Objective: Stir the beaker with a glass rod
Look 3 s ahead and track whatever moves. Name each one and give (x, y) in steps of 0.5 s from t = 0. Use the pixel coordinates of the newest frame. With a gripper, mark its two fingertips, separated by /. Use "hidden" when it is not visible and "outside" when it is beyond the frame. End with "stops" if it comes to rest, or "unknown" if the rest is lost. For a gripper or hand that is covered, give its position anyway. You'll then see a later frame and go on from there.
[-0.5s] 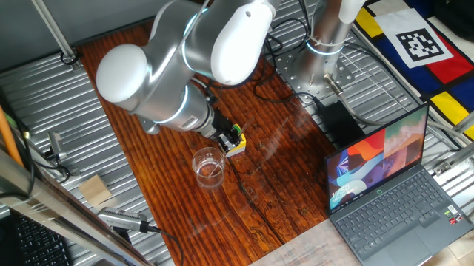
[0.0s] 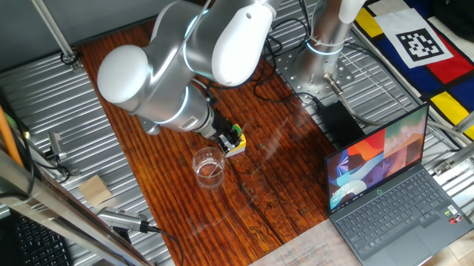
gripper: (238, 140)/(237, 138) (238, 140)/(237, 138) (238, 140)/(237, 138) (238, 142)/(236, 138) (237, 141)/(234, 135) (221, 135)/(218, 130) (213, 119)/(213, 119)

